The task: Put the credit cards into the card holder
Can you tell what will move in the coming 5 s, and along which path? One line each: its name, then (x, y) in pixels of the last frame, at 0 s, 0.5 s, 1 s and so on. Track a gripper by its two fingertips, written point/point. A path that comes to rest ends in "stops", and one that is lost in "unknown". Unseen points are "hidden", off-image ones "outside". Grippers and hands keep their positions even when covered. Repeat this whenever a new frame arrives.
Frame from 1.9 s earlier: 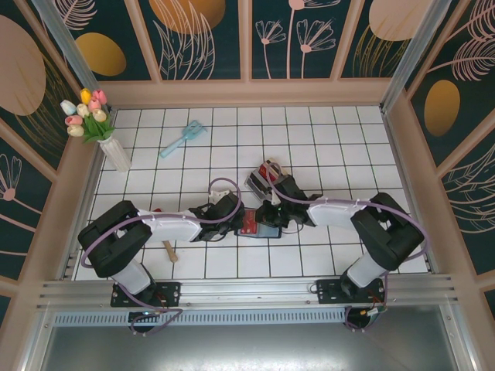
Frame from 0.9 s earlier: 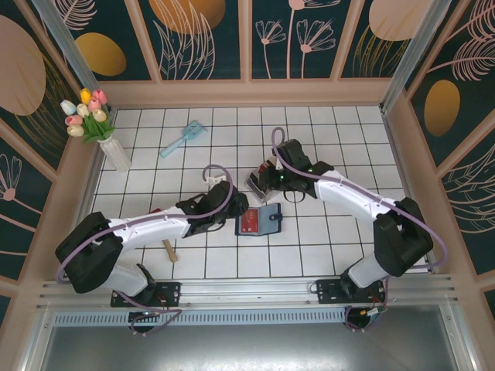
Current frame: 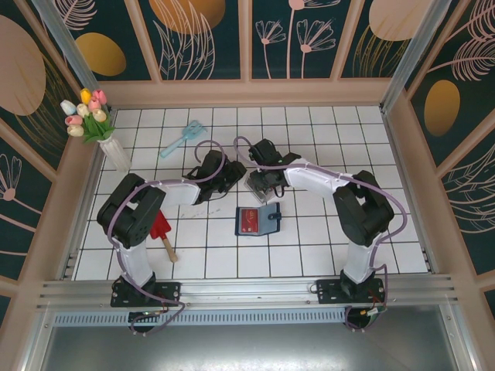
clear box of cards: (266, 180) (268, 180) (270, 178) (271, 177) (272, 176) stops
black credit card: (259, 183) hidden hidden hidden hidden hidden hidden (268, 168) (266, 163) (264, 157) (261, 151)
robot's left gripper: (235, 178)/(243, 170) (238, 181)/(245, 173) (237, 182)/(245, 175) (237, 183)/(244, 175) (237, 183)/(244, 175) (237, 183)/(244, 175) (237, 183)/(245, 175) (236, 177)/(244, 169) (245, 162)/(251, 154) (253, 153)/(255, 149) (251, 155)/(254, 149)
robot's right gripper: (258, 182)/(267, 178) (259, 183)/(268, 178) (263, 180)/(270, 176) (264, 177)/(270, 174) (266, 177)/(271, 174) (268, 176)/(273, 173) (270, 171)/(273, 170) (270, 166)/(270, 166) (281, 145)/(281, 145) (270, 149)/(270, 149) (270, 150)/(270, 150)

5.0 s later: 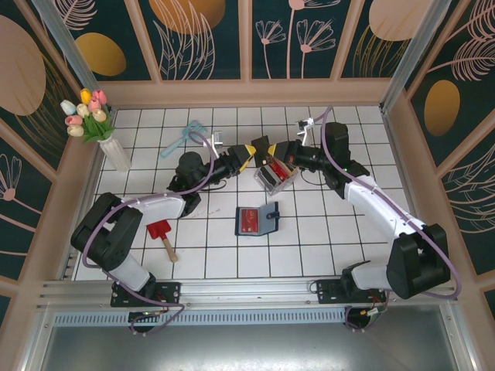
black credit card: (261, 151) (261, 151) (254, 168) (239, 198) (246, 207) (254, 216) (258, 216) (260, 218) (263, 220) (266, 220) (267, 220)
robot's left gripper: (251, 155)/(254, 149) (253, 153)/(254, 151) (247, 167)/(247, 167) (233, 197)/(233, 197) (248, 207)/(248, 206) (250, 213)/(251, 212) (253, 215)/(253, 215) (256, 215)/(256, 215) (256, 218)/(256, 218) (262, 218)/(263, 217) (259, 217)/(264, 216)
robot's right gripper: (270, 150)/(270, 150) (269, 151)/(269, 151) (274, 161)/(278, 164) (256, 202)/(260, 203) (273, 215)/(277, 215) (276, 219)/(279, 220) (277, 219)/(280, 219) (277, 218)/(280, 219) (277, 218)/(280, 219) (276, 217)/(281, 217) (288, 217)/(292, 219)

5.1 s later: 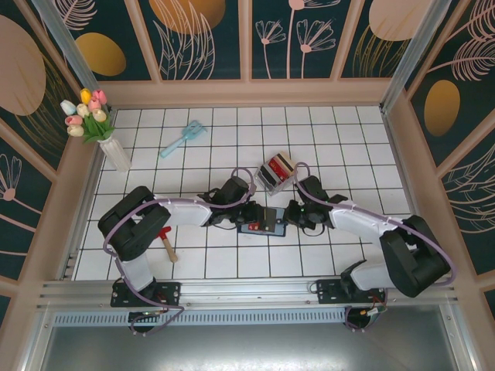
black credit card: (268, 220) (273, 221) stops
robot's left gripper: (260, 217)/(264, 217) (265, 218)/(272, 218) (264, 218)/(273, 217) (256, 215)/(267, 214) (270, 210)/(278, 210) (269, 217)/(277, 216) (271, 219)/(278, 219) (261, 215)/(271, 215) (253, 179)/(264, 176) (252, 172)/(263, 166) (256, 178)/(265, 172)
robot's right gripper: (286, 218)/(289, 219) (281, 218)/(283, 219) (282, 218)/(284, 219) (282, 217)/(285, 218) (288, 214)/(291, 216) (290, 219)/(292, 220) (289, 220)/(291, 221) (289, 218)/(291, 219) (286, 179)/(293, 181) (292, 157)/(304, 157) (286, 161)/(299, 159)

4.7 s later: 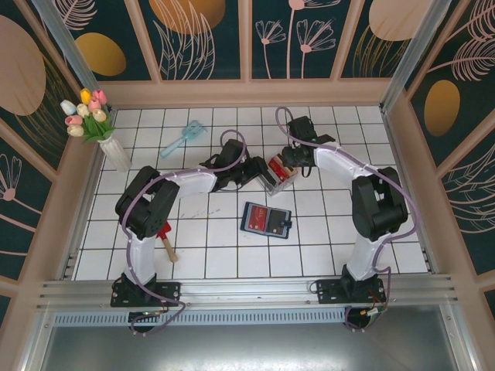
robot's right gripper: (288, 159)/(301, 158) (285, 161)/(299, 159) (285, 160)/(299, 157) (279, 159)/(289, 159) (274, 160)/(285, 161) (273, 161)/(285, 161) (274, 161)/(284, 161) (275, 160)/(284, 161) (276, 159)/(283, 159) (279, 156)/(281, 156) (290, 147)/(290, 147)

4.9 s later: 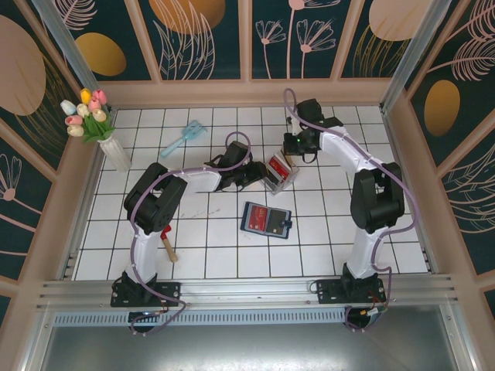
gold credit card with black stripe: (288, 160) (287, 160) (284, 163) (286, 159) (279, 145) (272, 148) (272, 145) (271, 143) (271, 143) (281, 180) (272, 216)
robot's left gripper: (256, 177)/(265, 173) (256, 177)/(265, 173) (256, 177)/(265, 173) (256, 177)/(265, 173) (254, 148)/(266, 141) (261, 144)/(267, 137) (258, 148)/(263, 143) (262, 144)/(263, 144) (264, 144)/(264, 143) (240, 175)/(251, 169) (238, 205)/(252, 202)
robot's right gripper: (287, 150)/(287, 150) (289, 136)/(289, 136) (279, 154)/(280, 154) (285, 150)/(286, 149) (282, 138)/(282, 138) (275, 144)/(275, 144) (276, 138)/(276, 138) (278, 139)/(278, 139) (276, 142)/(276, 142) (282, 184)/(282, 185) (275, 210)/(276, 210)

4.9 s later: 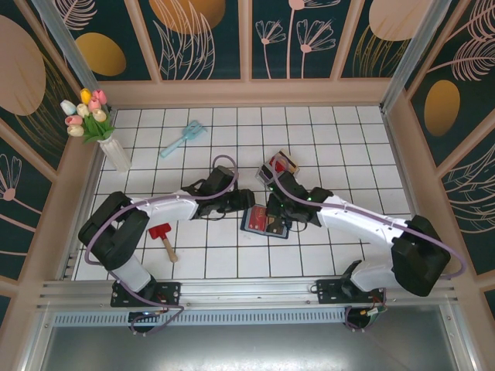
gold credit card with black stripe: (271, 216) (276, 220) (282, 220) (290, 219) (291, 218) (291, 218) (289, 216) (282, 213) (276, 212) (280, 218) (279, 222)
robot's left gripper: (238, 204)/(252, 201) (242, 213)/(256, 211) (247, 215)/(252, 214) stops
robot's right gripper: (274, 208)/(274, 208) (282, 213)/(283, 213) (290, 216)/(290, 216) (299, 218)/(299, 218) (298, 217)/(298, 218) (298, 214)/(299, 214) (295, 214)/(295, 214) (285, 208)/(286, 208) (282, 203)/(282, 203) (282, 216)/(282, 216) (279, 220)/(280, 220)

